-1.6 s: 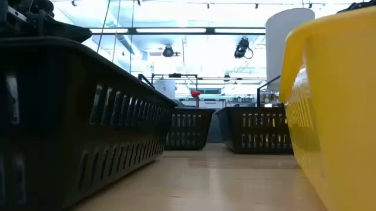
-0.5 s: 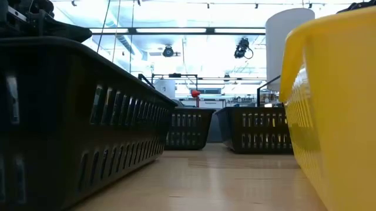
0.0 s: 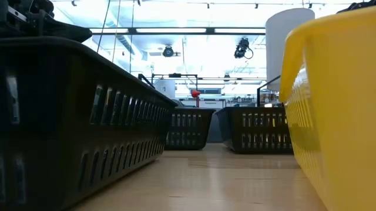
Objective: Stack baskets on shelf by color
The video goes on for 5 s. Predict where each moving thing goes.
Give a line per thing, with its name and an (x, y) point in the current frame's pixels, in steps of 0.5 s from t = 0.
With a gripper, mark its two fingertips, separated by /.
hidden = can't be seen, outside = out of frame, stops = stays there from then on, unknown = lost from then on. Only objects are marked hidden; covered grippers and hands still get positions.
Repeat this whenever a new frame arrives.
clear gray plastic bin: hidden hidden hidden hidden hidden hidden hidden hidden (115, 88) (149, 79) (183, 71)
robot's left gripper: (91, 33)/(90, 32) (83, 31)/(80, 28) (58, 16)/(58, 16) (101, 49)/(101, 49) (83, 91)/(87, 88) (60, 96)/(71, 96) (58, 115)/(67, 116) (59, 121)/(59, 121) (98, 77)/(98, 77) (179, 25)/(179, 25) (198, 59)/(198, 59)

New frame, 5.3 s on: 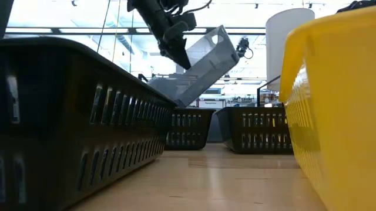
black slotted basket: (76, 120) (76, 120) (78, 120) (78, 120) (78, 120) (78, 120) (78, 120) (81, 120) (87, 120) (210, 105) (244, 124)
black slotted basket: (157, 129) (148, 129) stops
yellow slotted basket: (344, 111) (344, 111) (344, 111) (344, 111) (344, 111) (344, 111) (344, 111) (344, 111) (344, 111) (359, 108) (373, 128)
clear gray plastic bin: (192, 70) (162, 77) (156, 108) (156, 110) (156, 111) (156, 111) (156, 111) (156, 111) (156, 111) hidden (156, 111)
clear gray plastic bin: hidden hidden hidden hidden hidden hidden hidden hidden hidden (35, 98) (48, 58)
robot's left gripper: (189, 69)/(189, 69) (159, 80)/(159, 80) (157, 81)/(157, 80) (142, 77)/(134, 76) (104, 68)/(94, 61) (30, 48)/(22, 45) outside outside outside outside (28, 37)/(27, 37)

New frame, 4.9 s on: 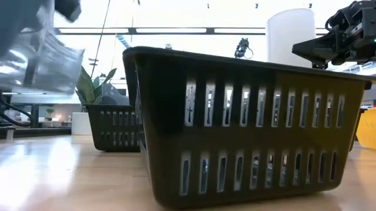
black slotted basket: (148, 129) (148, 129) (148, 129) (145, 129) (138, 129) (134, 128) stops
clear gray plastic bin: (36, 62) (94, 45) (132, 40) (132, 57) (120, 79) (109, 99) (105, 107) (105, 107) (105, 107) (105, 107) (92, 106)
robot's left gripper: outside (121, 18)/(121, 18) (161, 11)/(161, 11) (169, 32)/(169, 32) (164, 52)/(164, 52) (162, 66)/(154, 69) (141, 51)/(137, 48) (130, 61)/(127, 54) (131, 82)/(127, 80) (127, 81)/(126, 81) (111, 70)/(111, 70)

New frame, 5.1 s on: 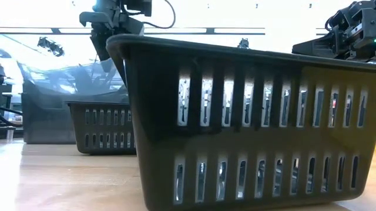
clear gray plastic bin: (86, 105) (74, 108) (74, 108) (74, 108) (74, 108) (82, 108) (132, 52) (165, 39) (171, 36) (175, 34) (172, 61)
robot's left gripper: (108, 71)/(108, 71) (103, 80)/(99, 78) (71, 59)/(53, 54) (45, 72)/(14, 70) (44, 100)/(22, 101) (28, 100)/(26, 100) (88, 42)/(86, 42) (144, 32)/(144, 32) (169, 13)/(169, 13) (179, 2)/(179, 1) (183, 34)/(184, 34)

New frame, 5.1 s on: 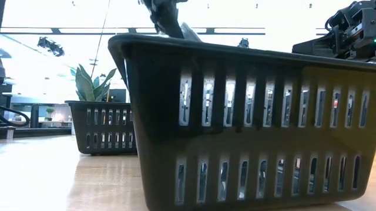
robot's left gripper: (183, 43)/(183, 43) (176, 82)/(176, 82) (169, 89)/(169, 89) (162, 89)/(162, 89) (157, 89)/(157, 89) (150, 89)/(149, 89) (150, 88)/(148, 89) (138, 88)/(137, 88) (129, 85)/(129, 85) (131, 84)/(130, 84) (158, 67)/(154, 67)

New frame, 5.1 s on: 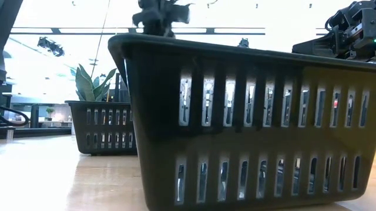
black slotted basket: (132, 128) (132, 128) (132, 128) (132, 128) (132, 128) (125, 128) (118, 128) (114, 128) stops
black slotted basket: hidden hidden hidden hidden hidden hidden hidden hidden (188, 12) (163, 37) (133, 68)
robot's left gripper: (168, 64)/(164, 63) (198, 82)/(186, 84) (230, 83)/(212, 90) (234, 98)/(216, 107) (232, 111)/(215, 119) (232, 124)/(213, 131) (221, 127)/(220, 127) (207, 74)/(207, 74) outside (73, 33)/(72, 33) (77, 53)/(76, 53)

